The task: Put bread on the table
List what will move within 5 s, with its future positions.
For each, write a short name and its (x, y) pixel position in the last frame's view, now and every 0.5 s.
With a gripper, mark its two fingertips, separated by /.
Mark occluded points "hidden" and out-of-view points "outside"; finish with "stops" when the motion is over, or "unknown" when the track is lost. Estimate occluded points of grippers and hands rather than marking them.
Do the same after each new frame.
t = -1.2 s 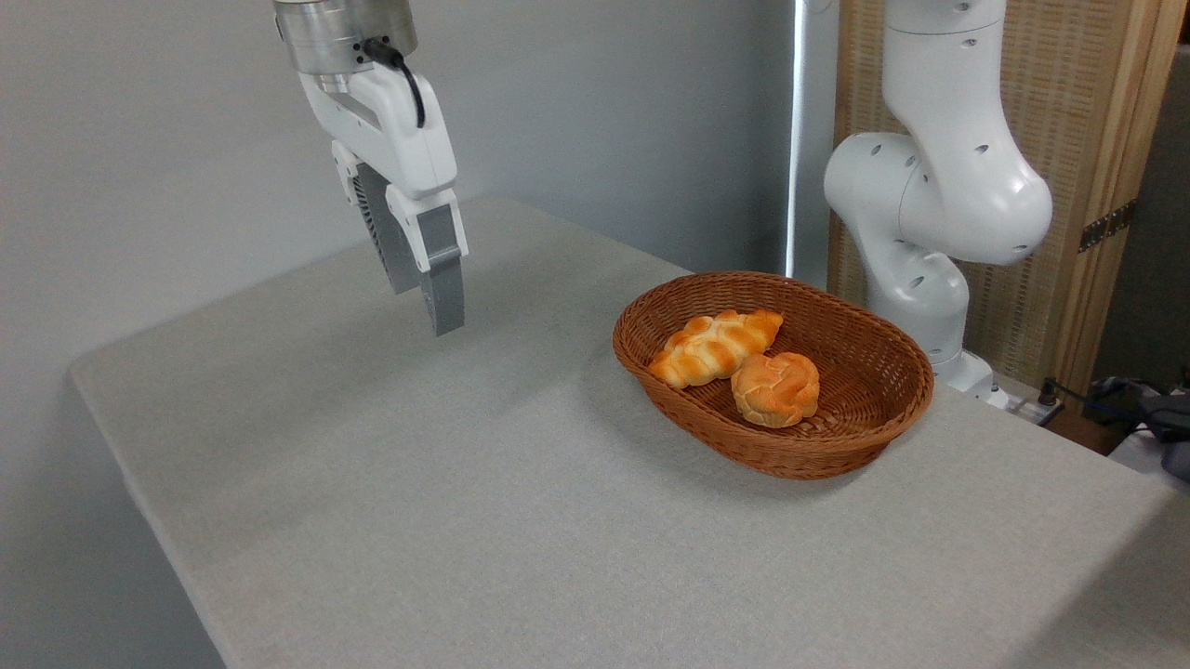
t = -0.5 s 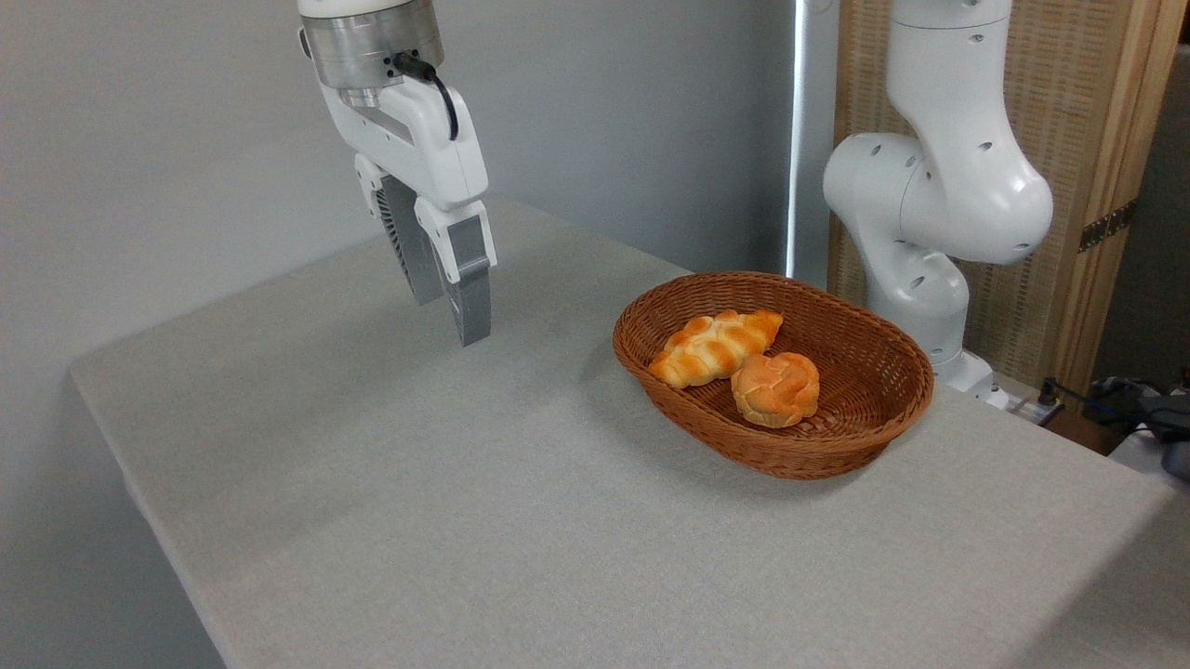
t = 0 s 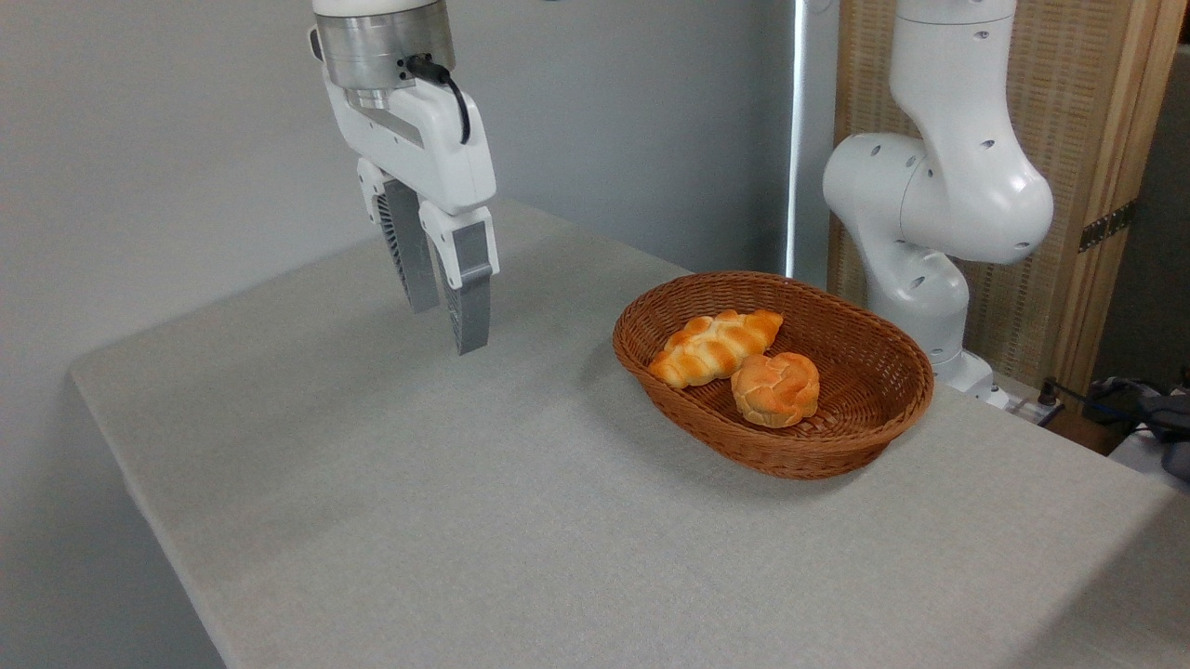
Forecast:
robot gripper: (472, 349)/(424, 308) (500, 349)/(448, 310) (580, 325)/(534, 290) (655, 306)/(615, 274) (716, 310)/(681, 279) (712, 342)/(682, 305) (707, 360)/(678, 321) (708, 369)/(683, 331) (705, 372)/(684, 334) (704, 369)/(684, 336) (699, 363)/(686, 339)

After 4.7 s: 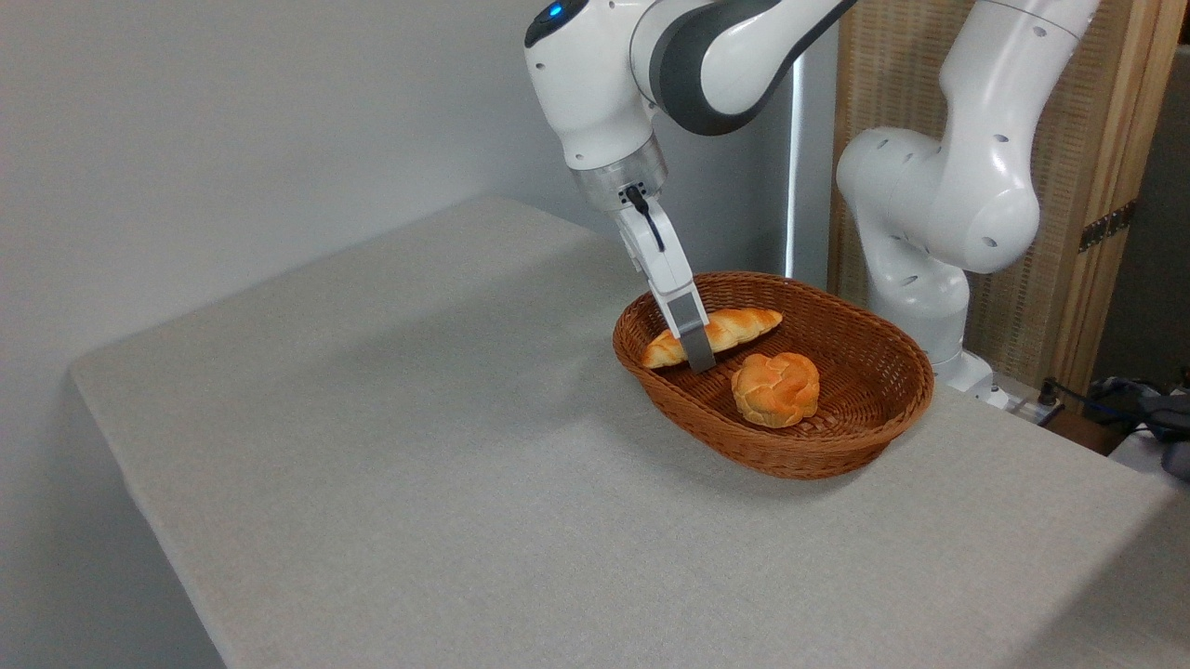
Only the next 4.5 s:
long golden croissant-shaped bread: (712, 336) (712, 338) (715, 329) (655, 291) (516, 346) (414, 413) (412, 444) (411, 463) stops
robot gripper: (703, 368)/(684, 336) (697, 360)/(687, 341) (700, 347)/(692, 332) (640, 308)/(634, 295) (505, 363)/(499, 348) (404, 425)/(396, 405) (398, 440)/(380, 406) (412, 429)/(376, 384) (456, 383)/(395, 335) (495, 361)/(426, 323)

